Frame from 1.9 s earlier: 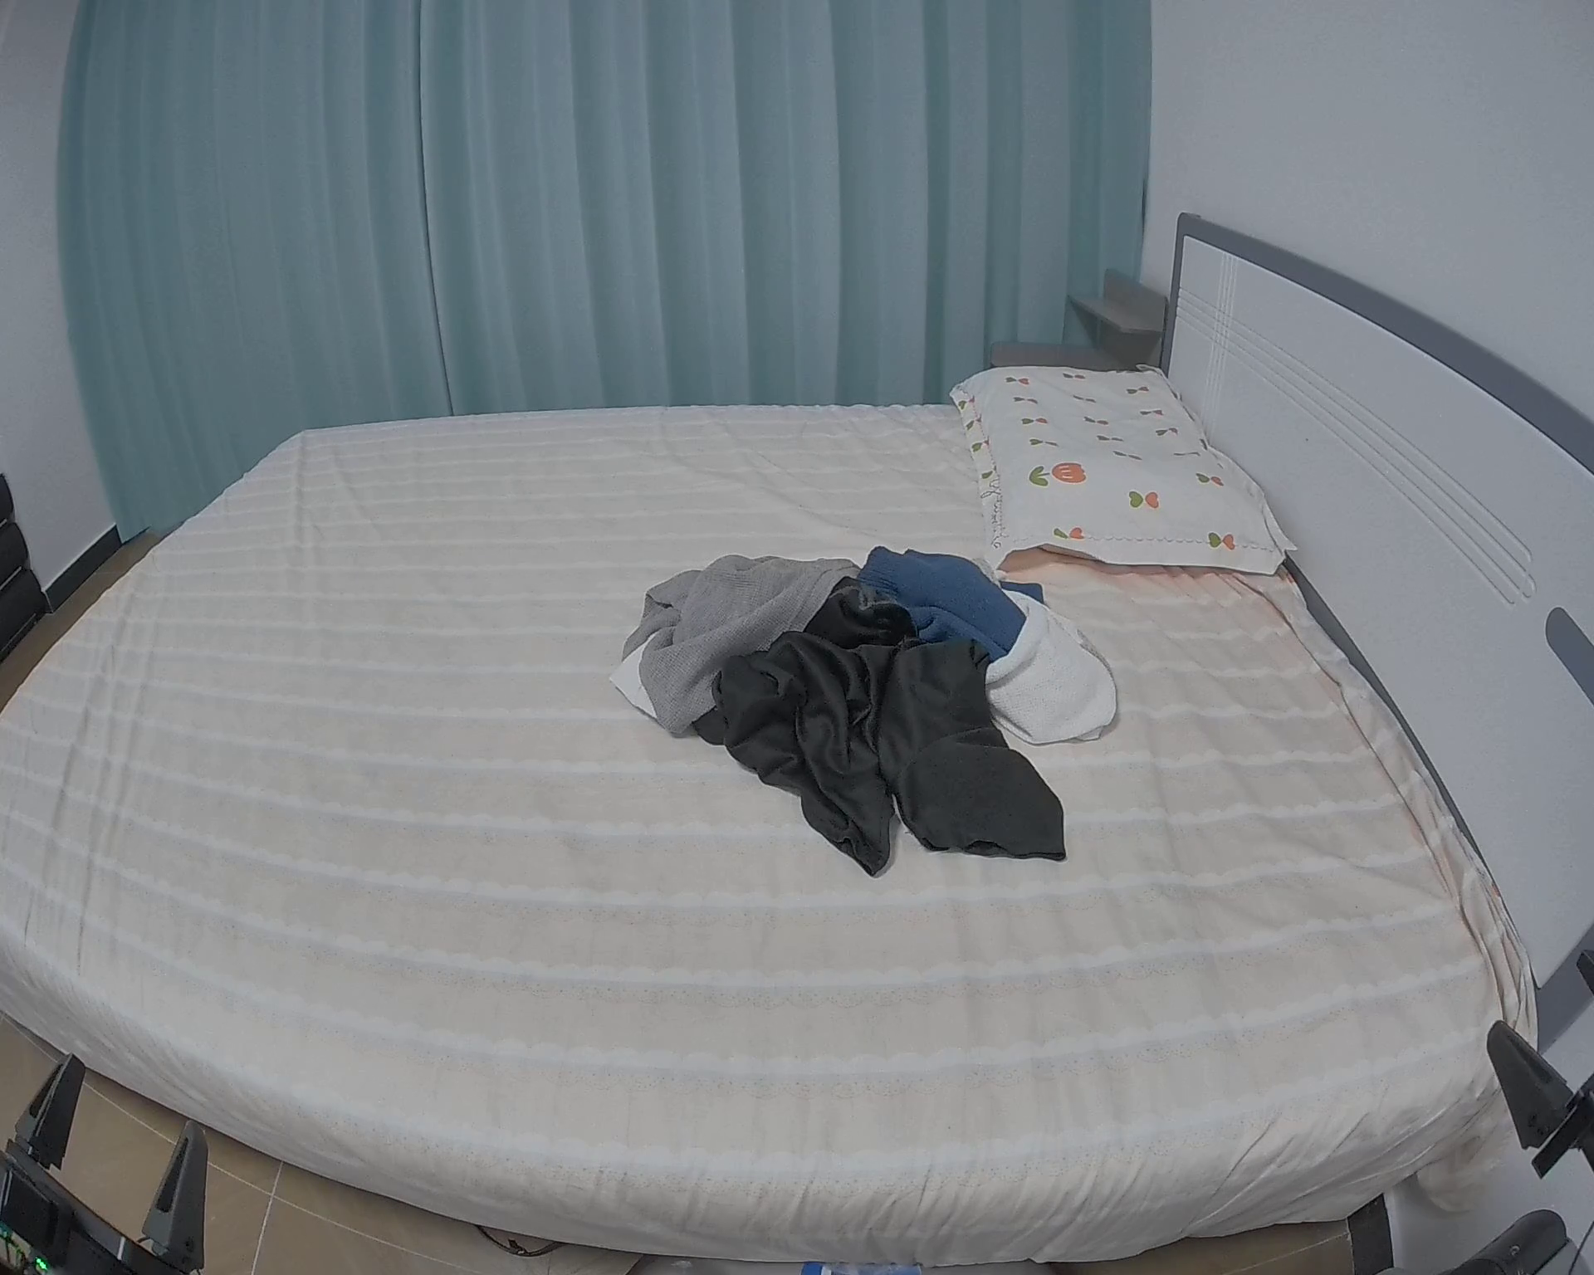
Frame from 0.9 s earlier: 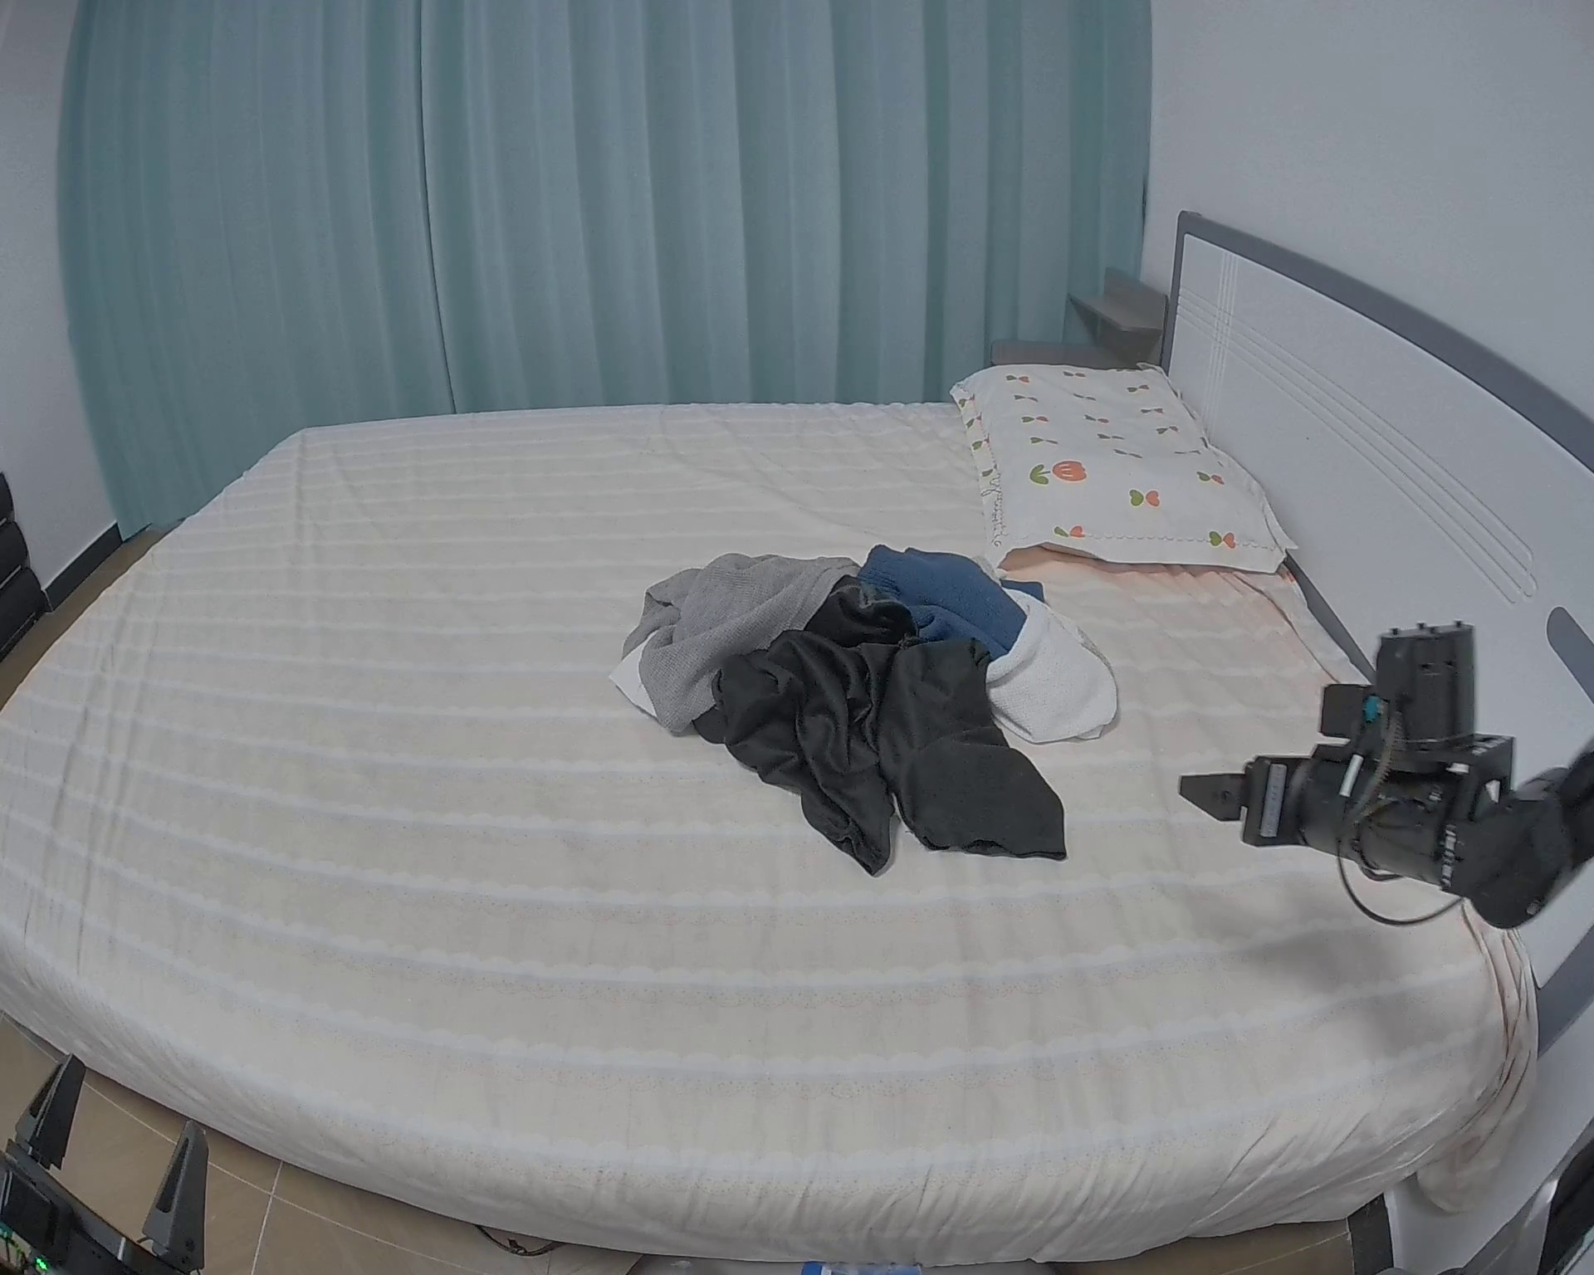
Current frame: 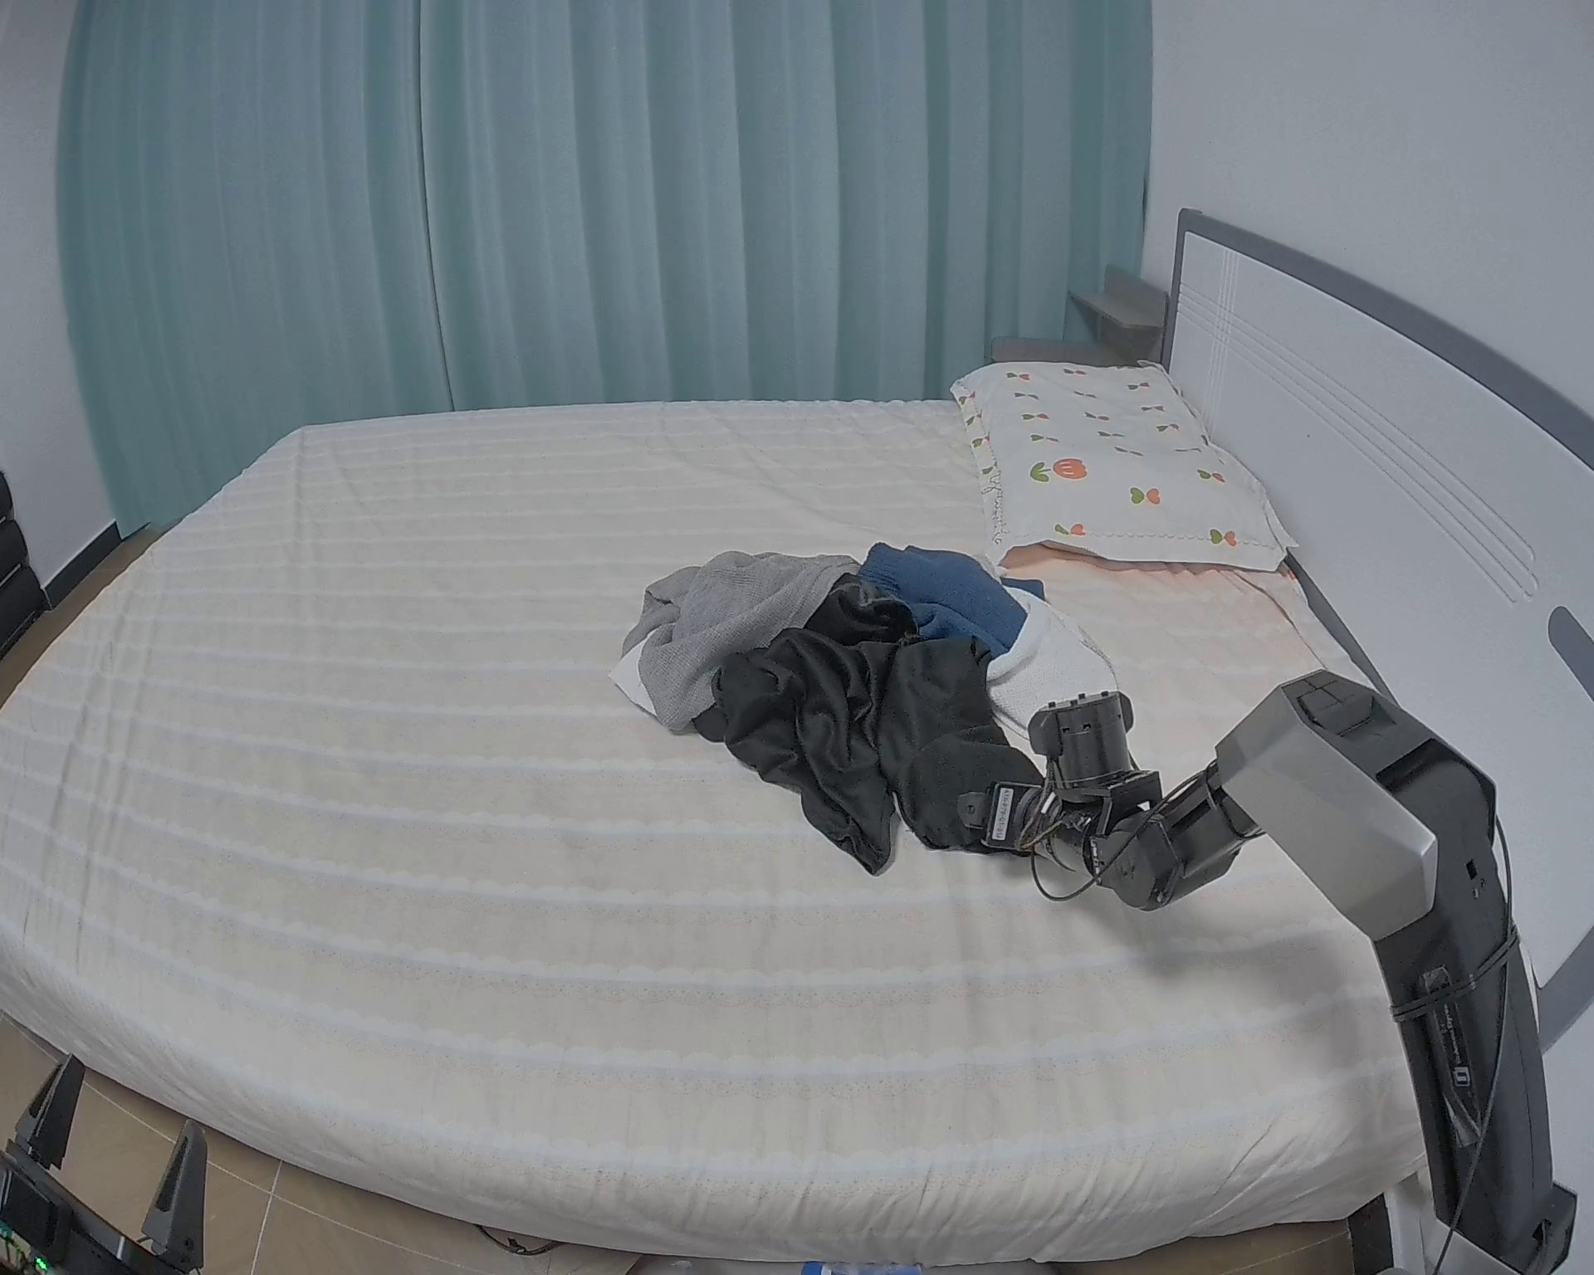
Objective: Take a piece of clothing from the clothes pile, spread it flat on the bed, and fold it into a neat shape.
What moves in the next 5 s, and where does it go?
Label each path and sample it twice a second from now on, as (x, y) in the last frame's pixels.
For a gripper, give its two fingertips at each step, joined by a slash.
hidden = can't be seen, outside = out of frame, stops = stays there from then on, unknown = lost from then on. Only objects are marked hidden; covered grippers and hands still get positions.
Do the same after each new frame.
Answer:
black T-shirt: (887, 742) (885, 738) (888, 739) (894, 747) (909, 753) (960, 744) (993, 731) (990, 717) (971, 705) (968, 702) (953, 719)
robot's left gripper: (81, 1062)/(194, 1127) (81, 1062)/(194, 1127) (81, 1061)/(195, 1127) (62, 1040)/(173, 1111) (79, 903)/(185, 991) (327, 853)/(453, 917) (618, 894)/(763, 930) (754, 930)/(889, 940) (797, 929)/(922, 928) (795, 941)/(912, 940) (835, 978)/(952, 985)
robot's right gripper: (969, 789)/(1065, 802) (971, 802)/(1025, 807) (997, 790)/(1003, 792) (1018, 787)/(1025, 789) (1063, 669)/(1069, 673) (1144, 592)/(1150, 597) (1158, 509)/(1163, 515) (1080, 430)/(1085, 436) (1062, 390)/(1068, 397) (1090, 347)/(1095, 356) (1012, 394)/(1018, 402)

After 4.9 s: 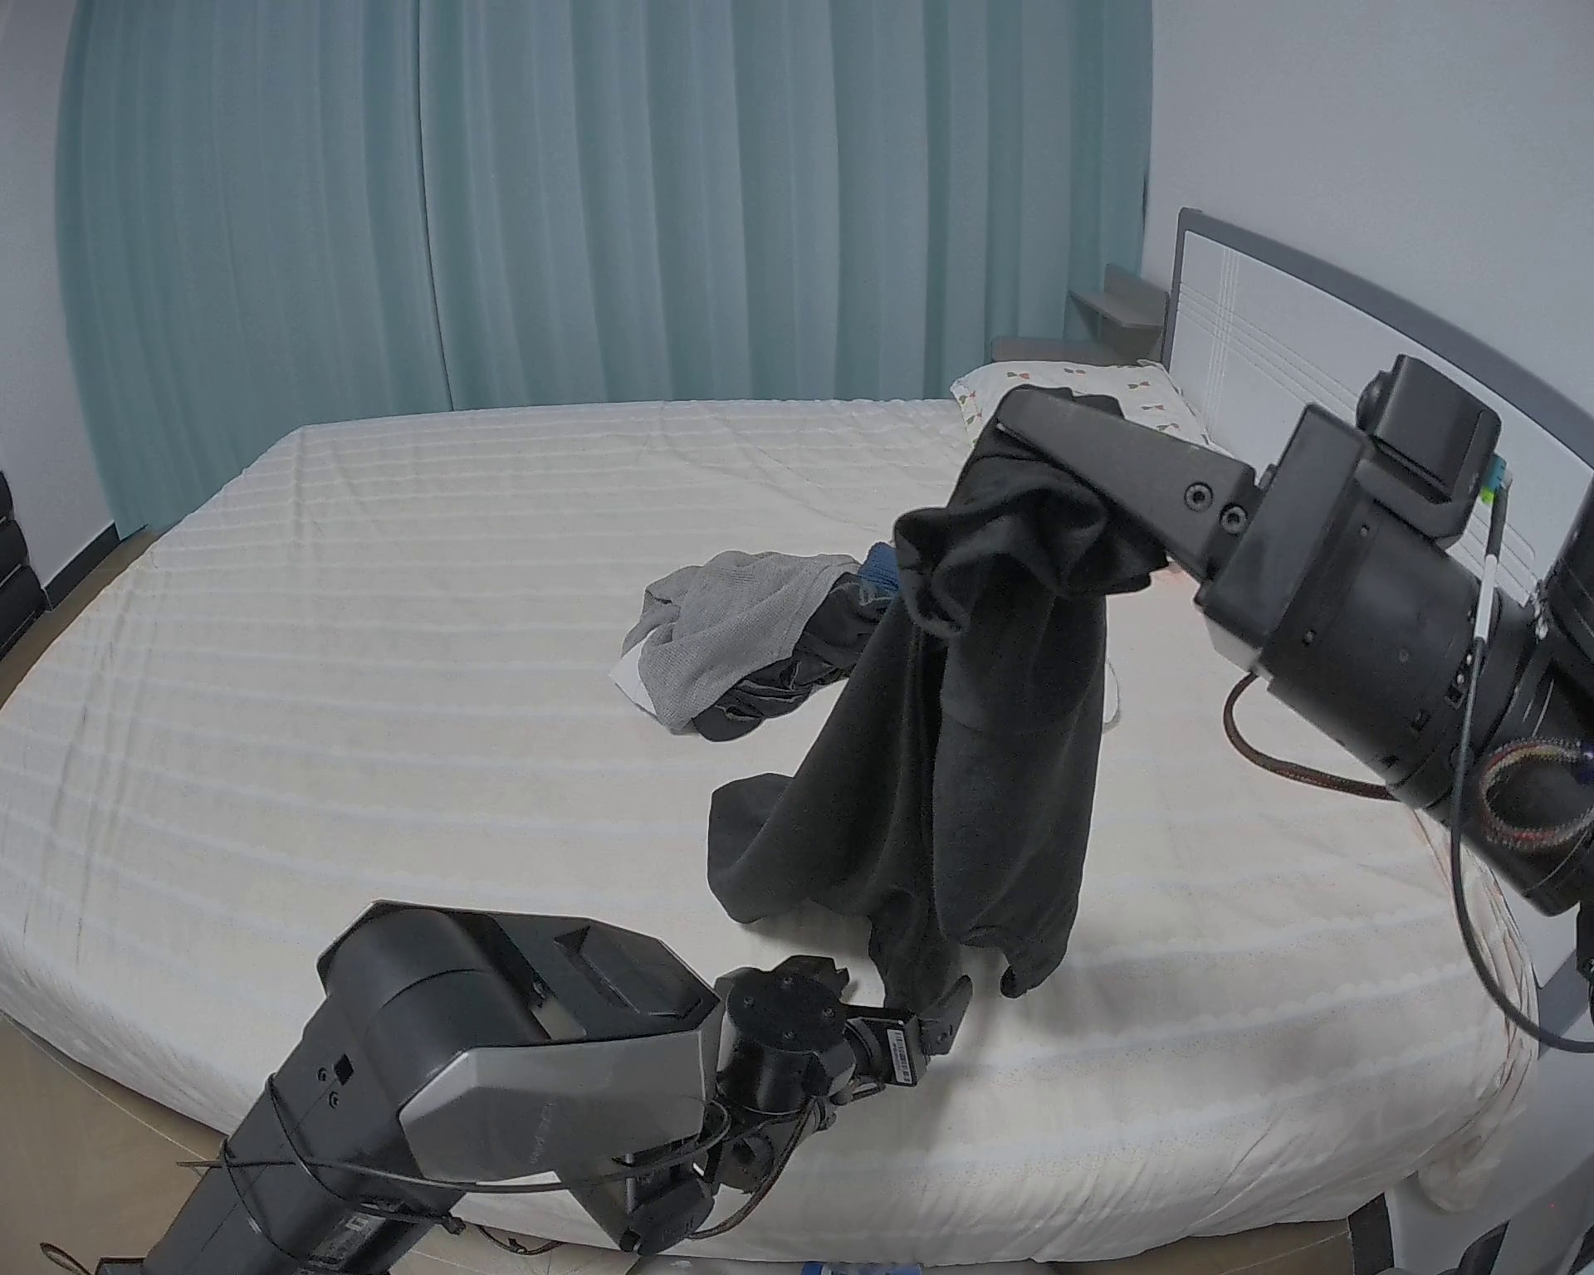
black T-shirt: (956, 720) (939, 715) (950, 721) (962, 727) (942, 790) (908, 868) (899, 852) (888, 844) (899, 843) (932, 841) (951, 848)
robot's left gripper: (835, 969)/(952, 975) (823, 981)/(940, 988) (849, 954)/(856, 954) (725, 799)/(733, 797) (615, 633)/(622, 628) (637, 788)/(643, 783) (636, 834)/(642, 829) (626, 811)/(632, 806) (620, 795)/(626, 790) (604, 776)/(610, 770) (598, 766)/(604, 759)
robot's right gripper: (1032, 378)/(1038, 387) (1003, 366)/(1009, 374) (1061, 386)/(1066, 394) (1090, 443)/(1096, 448) (1137, 446)/(1142, 451) (1100, 665)/(1104, 670) (1103, 698)/(1107, 703) (1095, 711)/(1099, 716) (1092, 712)/(1096, 717) (1114, 681)/(1119, 686) (1117, 645)/(1122, 650)

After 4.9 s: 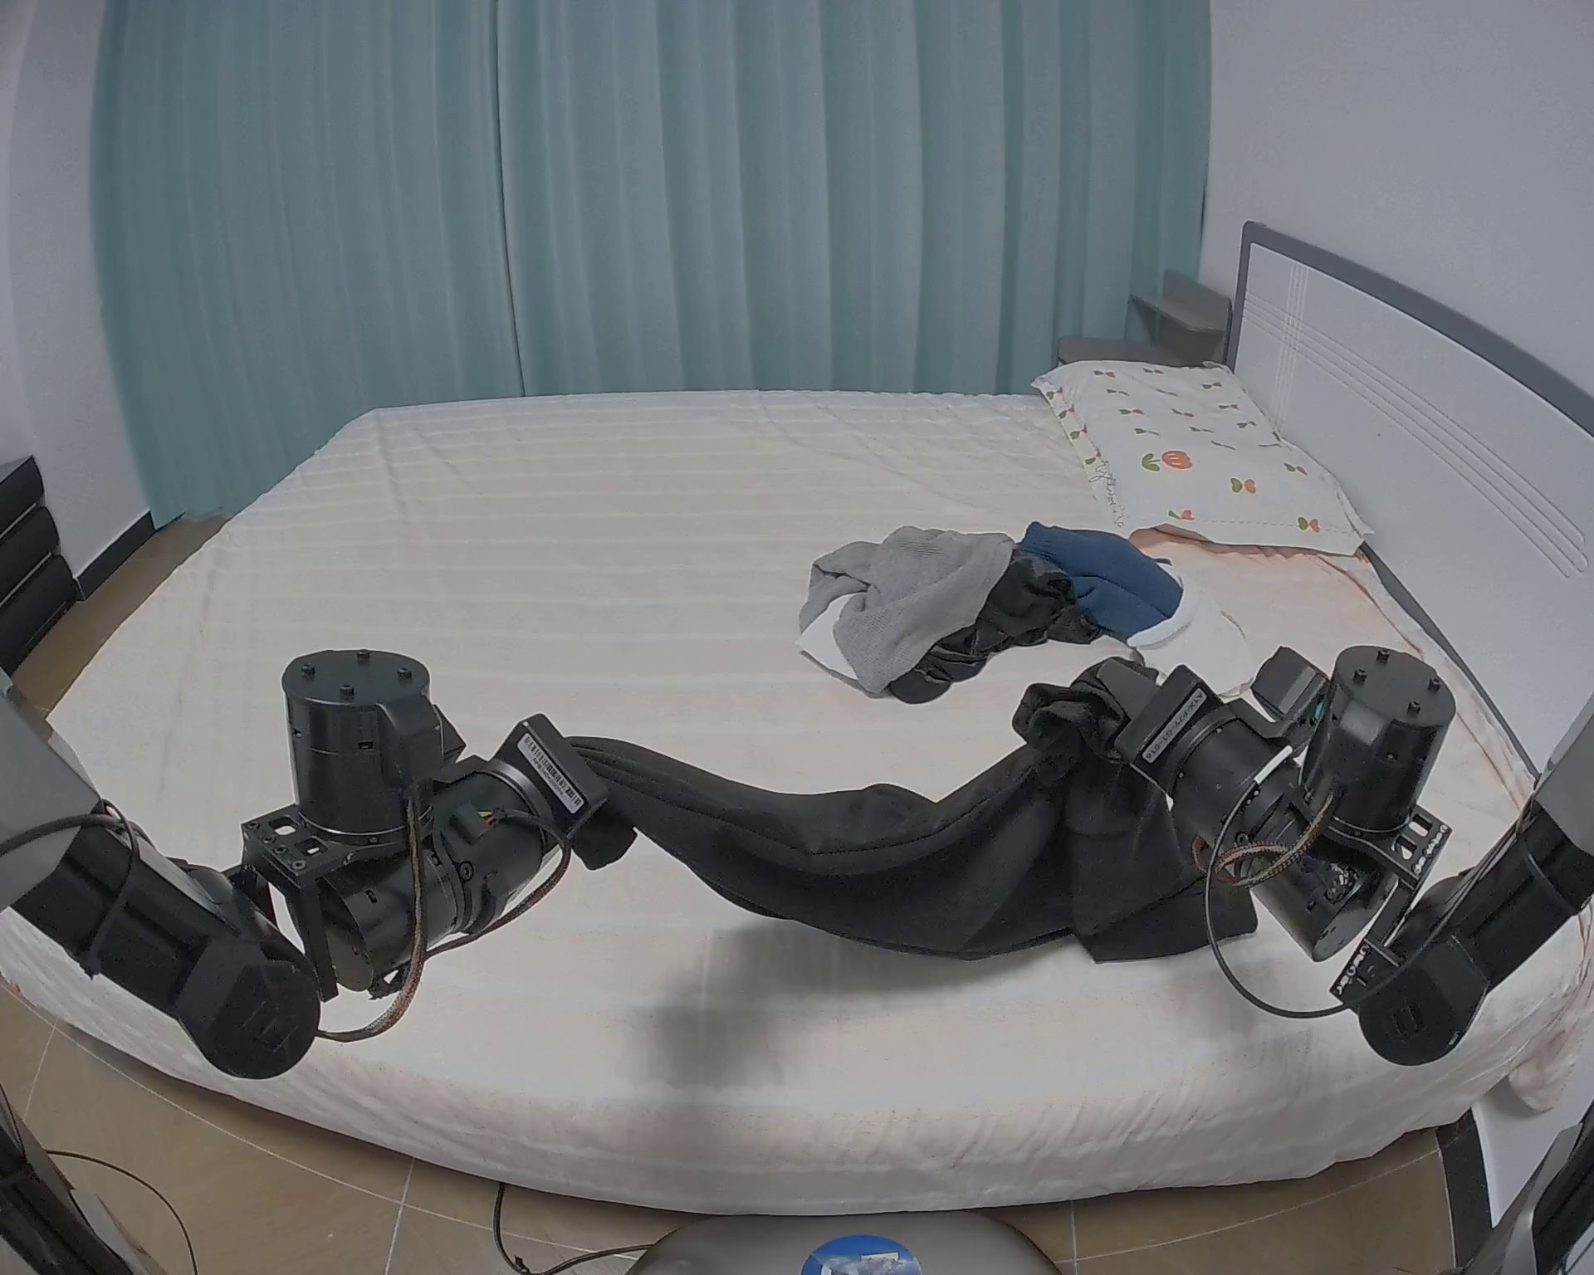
black T-shirt: (951, 849) (949, 844) (947, 840) (944, 839) (951, 835) (959, 830) (969, 785) (943, 651) (929, 706) (909, 827) (904, 906)
robot's left gripper: (601, 769)/(607, 763) (595, 761)/(600, 755) (587, 755)/(592, 749) (572, 738)/(577, 732) (574, 739)/(580, 733) (591, 759)/(597, 753) (576, 708)/(583, 702) (510, 460)/(516, 451) (584, 513)/(590, 506) (651, 622)/(657, 616) (679, 746)/(700, 722)
robot's right gripper: (1116, 656)/(1121, 660) (1114, 645)/(1119, 650) (1120, 625)/(1124, 630) (1123, 618)/(1127, 623) (1123, 615)/(1127, 621) (1154, 623)/(1158, 628) (1289, 516)/(1294, 522) (1409, 141)/(1413, 151) (1226, 261)/(1232, 268) (1120, 443)/(1125, 448) (1075, 612)/(1116, 638)

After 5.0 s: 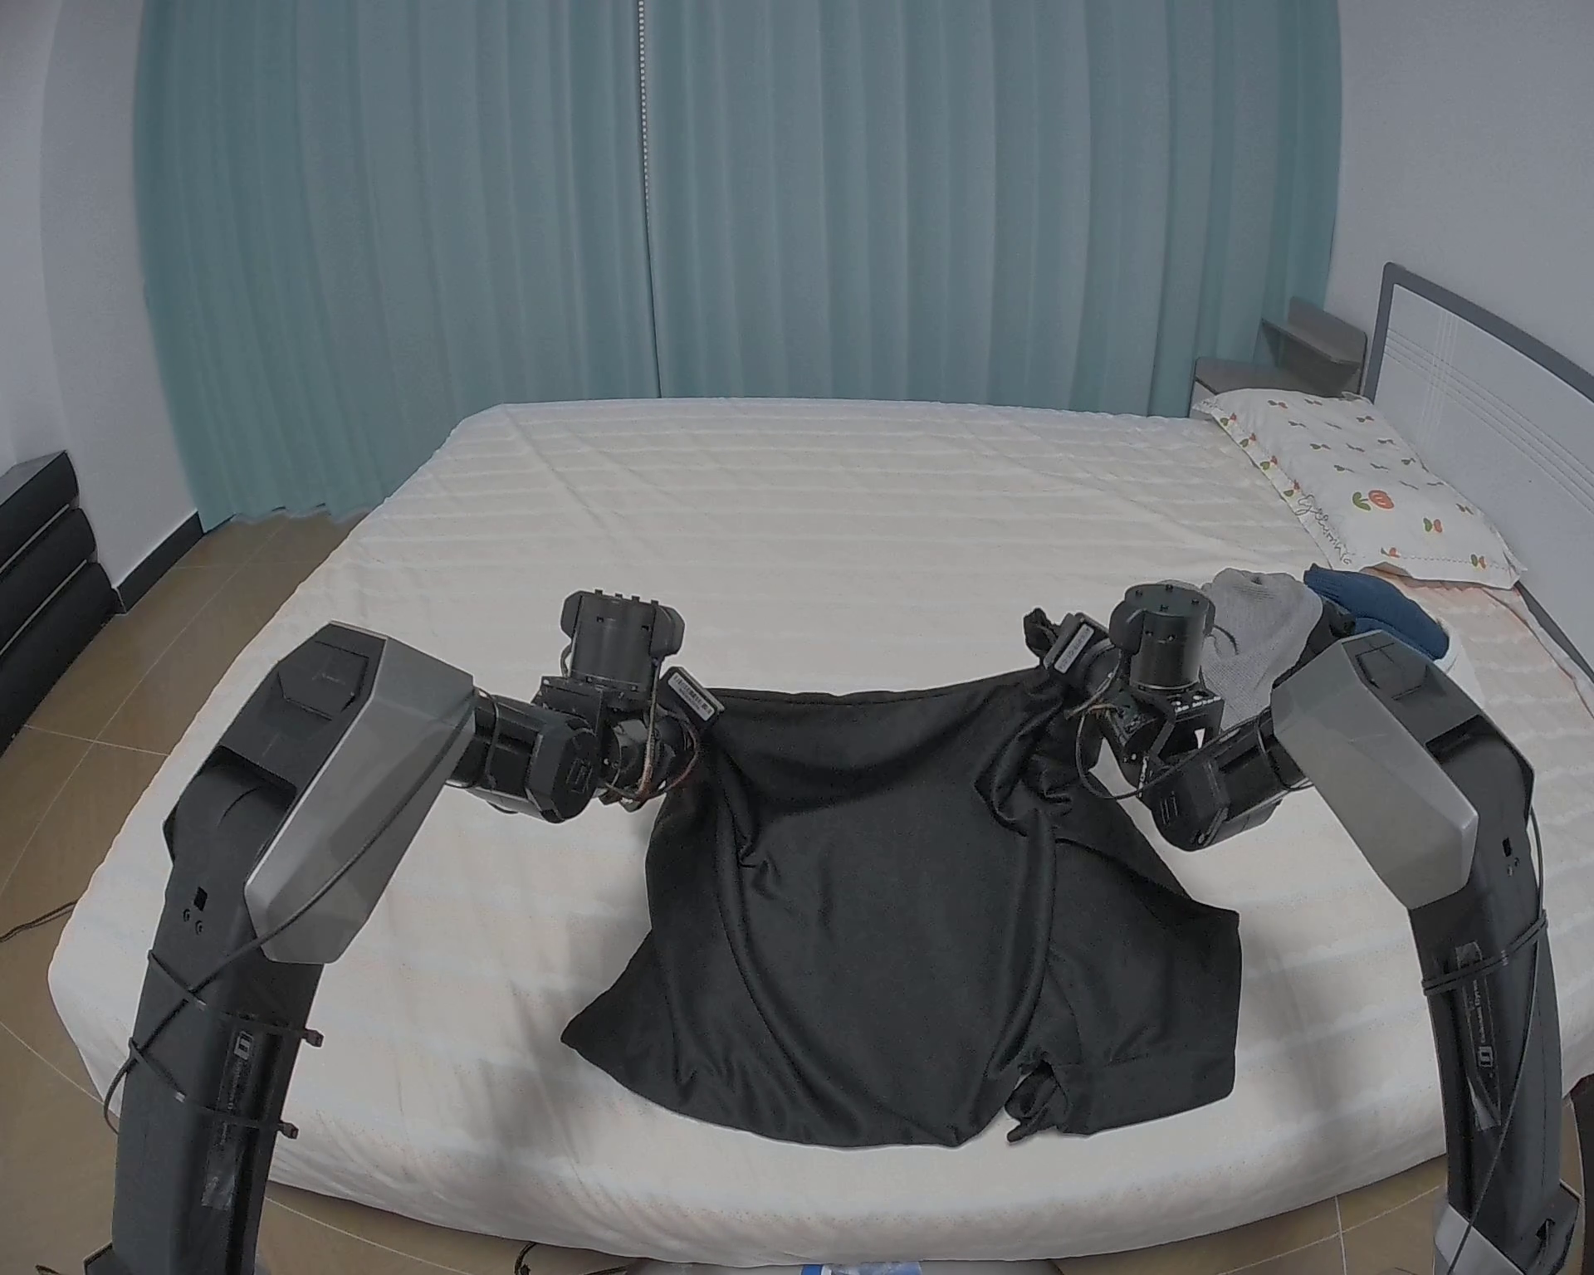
robot's left gripper: (679, 746)/(700, 722) (594, 761)/(657, 686) (586, 836)/(659, 769) (548, 833)/(614, 749) (546, 866)/(600, 771) (546, 883)/(599, 787) (548, 892)/(602, 797) stops
robot's right gripper: (1075, 612)/(1116, 638) (1116, 623)/(1189, 677) (1128, 661)/(1201, 710) (1073, 726)/(1153, 767) (1060, 707)/(1103, 731) (1076, 651)/(1080, 654) (1065, 656)/(1131, 708) (1074, 711)/(1148, 758) (1029, 723)/(1107, 765) (1070, 752)/(1081, 757) (1152, 721)/(1156, 724)

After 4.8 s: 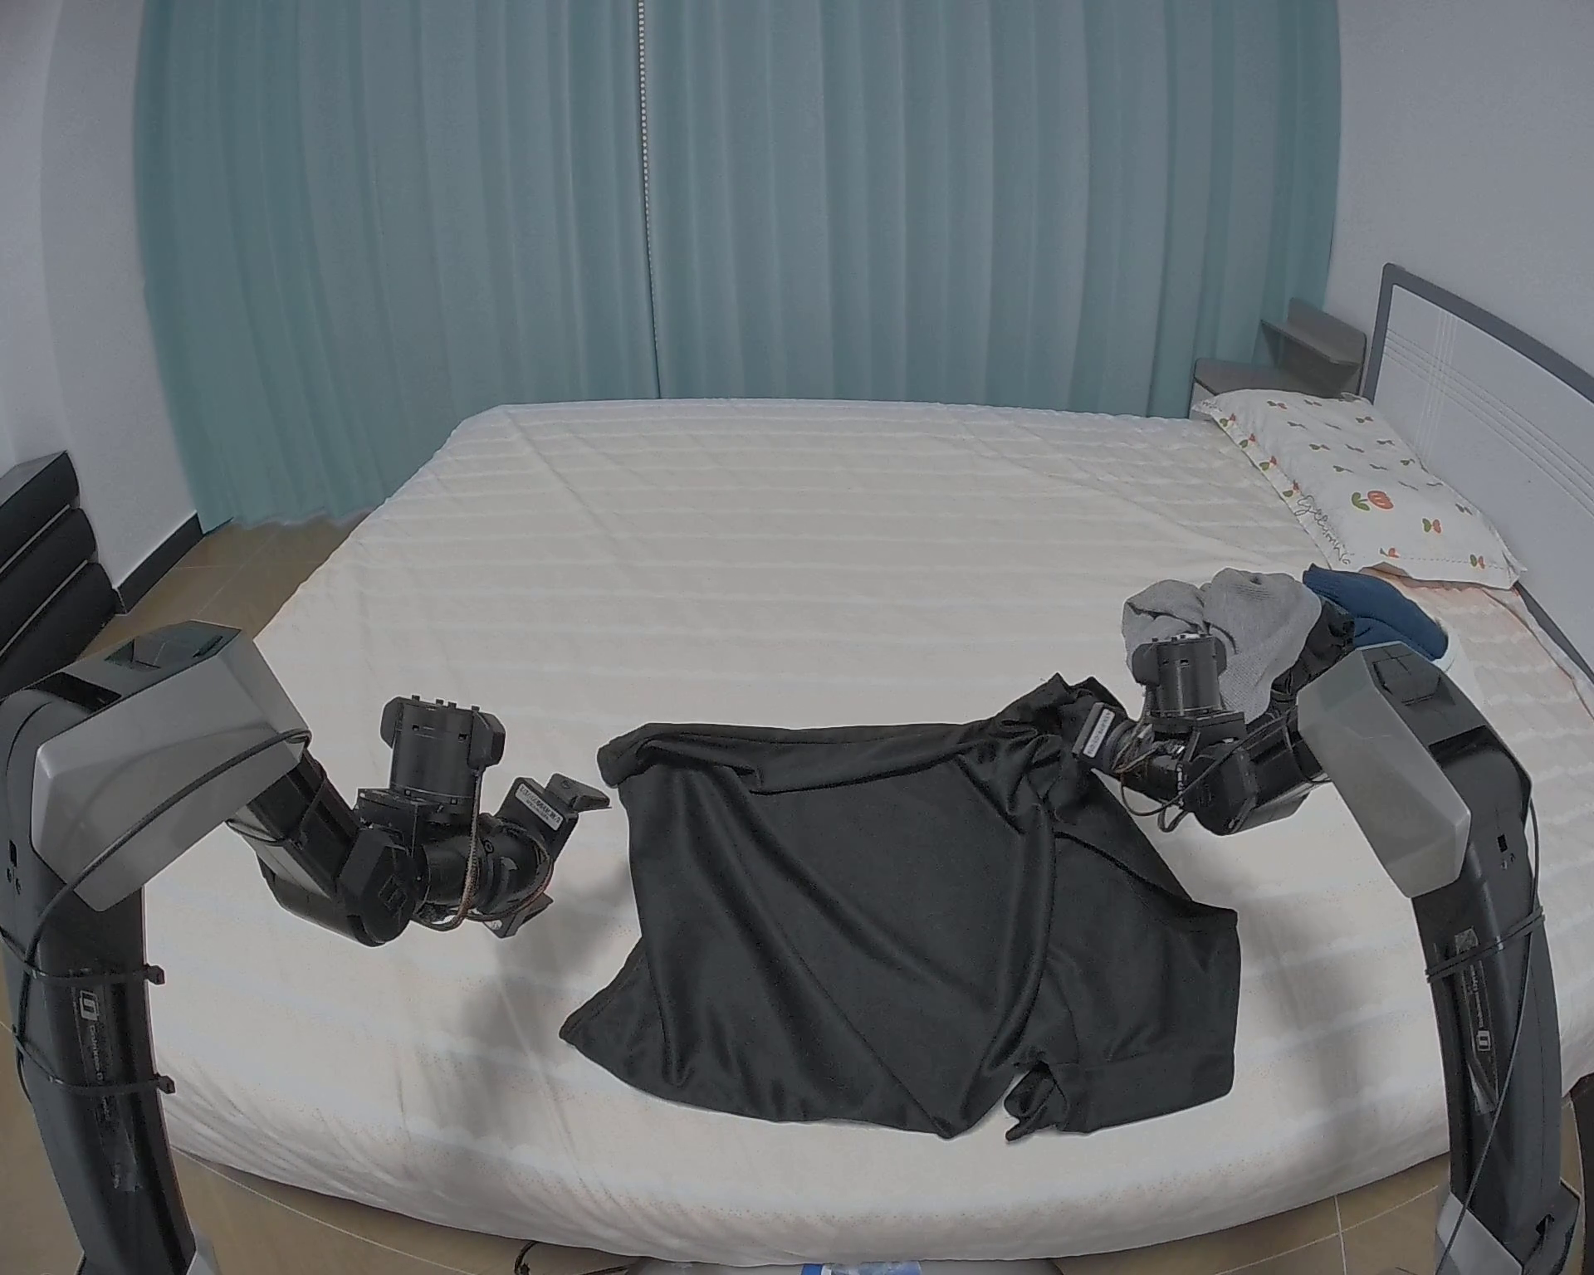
black T-shirt: (899, 916) (907, 918) (909, 919) (909, 919) (914, 917) (920, 914) (920, 896) (913, 867) (908, 847) stops
robot's left gripper: (549, 898)/(604, 805) (549, 901)/(604, 807) (549, 901)/(603, 807) (549, 901)/(603, 808) (549, 901)/(603, 808) (548, 904)/(602, 810) (542, 915)/(600, 821) (549, 969)/(628, 890) (587, 949)/(646, 904) (580, 950)/(585, 946) (482, 919)/(487, 915)
robot's right gripper: (1107, 735)/(1111, 737) (1183, 712)/(1187, 716) (1144, 715)/(1211, 764) (1134, 759)/(1198, 785) (1198, 760)/(1202, 762) (1192, 742)/(1253, 773) (1212, 793)/(1278, 844) (1223, 849)/(1285, 911) (1209, 868)/(1270, 926) (1173, 872)/(1243, 923) (1162, 882)/(1235, 927)

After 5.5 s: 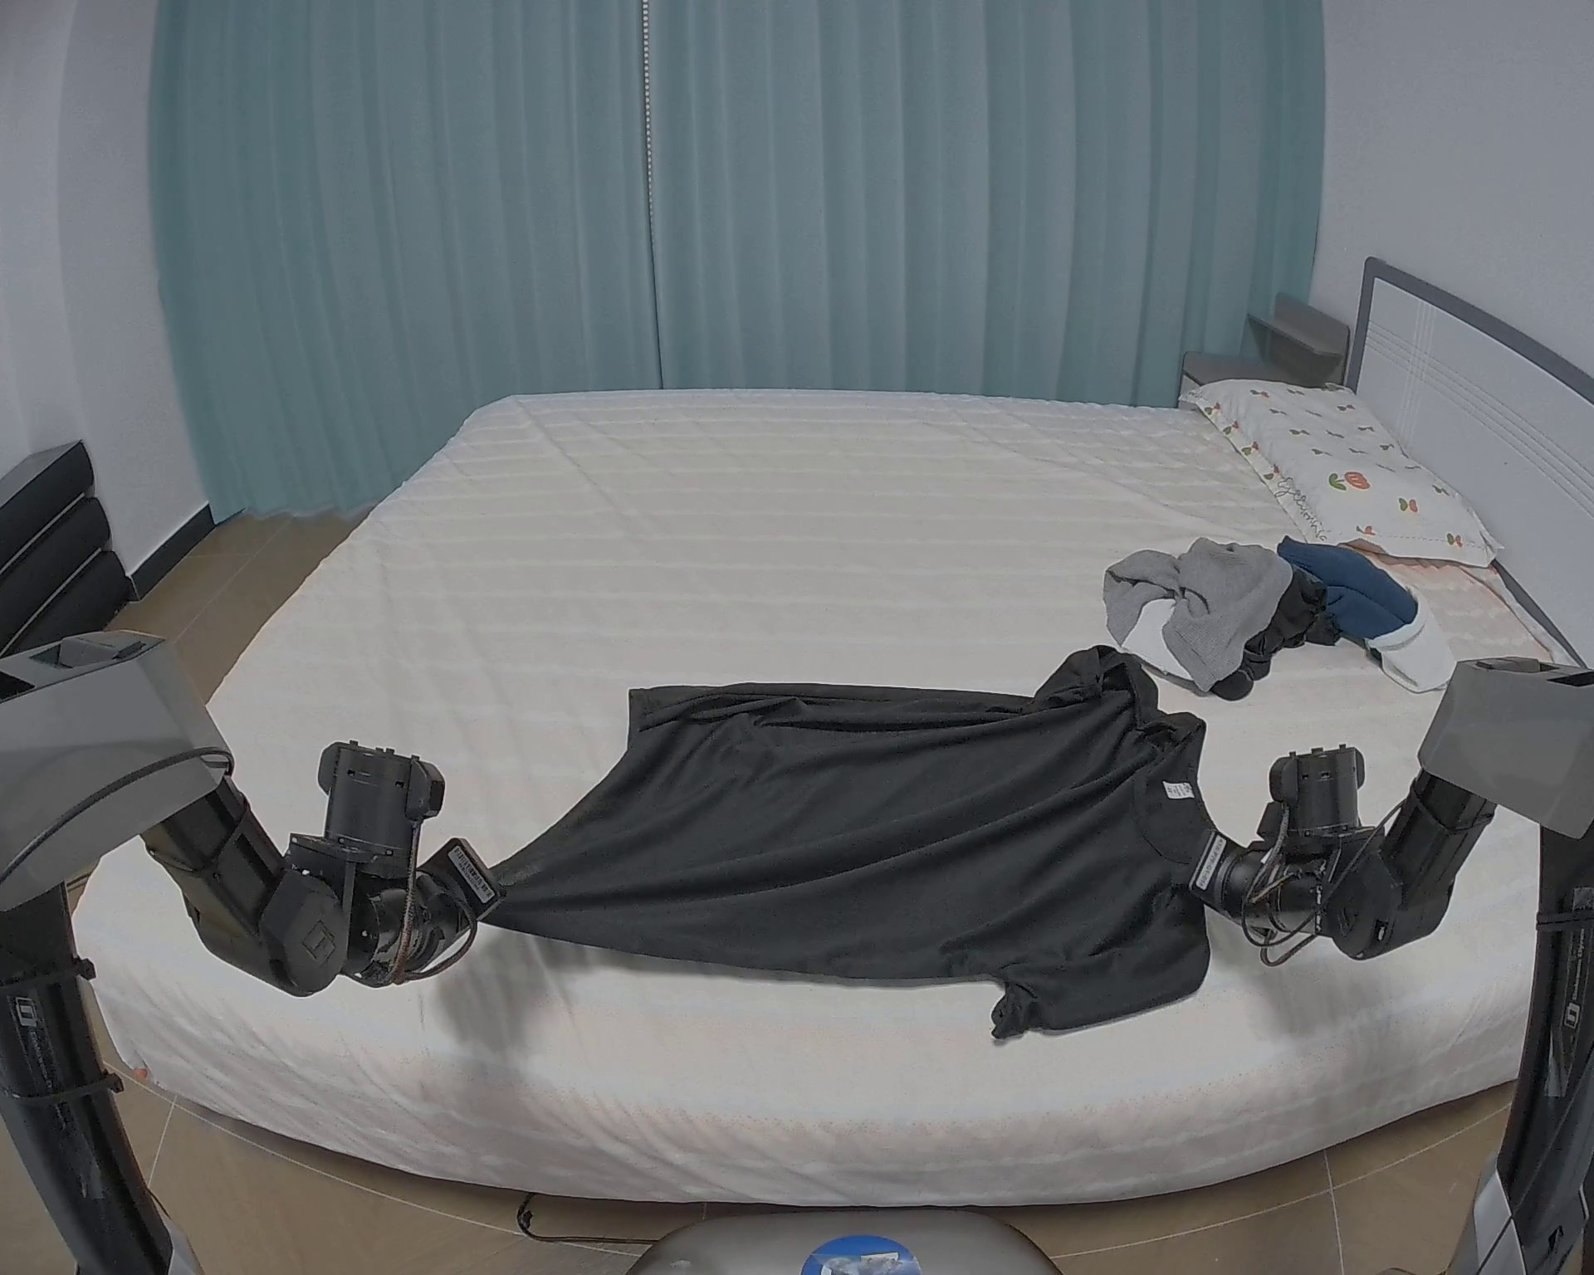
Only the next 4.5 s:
black T-shirt: (892, 837) (882, 822) (872, 807) (873, 807) (874, 808) (874, 809) (886, 834) (905, 875) (918, 902) (915, 904)
robot's left gripper: (468, 908)/(473, 904) (463, 883)/(467, 878) (462, 888)/(466, 884) (463, 894)/(467, 890) (463, 900)/(467, 896) (465, 906)/(470, 901) (466, 925)/(471, 921) (494, 996)/(500, 993) (519, 1075)/(526, 1074) (474, 1069)/(586, 1041)
robot's right gripper: (1181, 867)/(1193, 875) (1174, 778)/(1178, 780) (1127, 729)/(1139, 737) (1109, 726)/(1174, 772) (1106, 809)/(1175, 854) (1041, 874)/(1111, 907) (1123, 914)/(1127, 916) (1246, 1001)/(1251, 1003) (1287, 1061)/(1292, 1062) (1240, 998)/(1318, 1031)

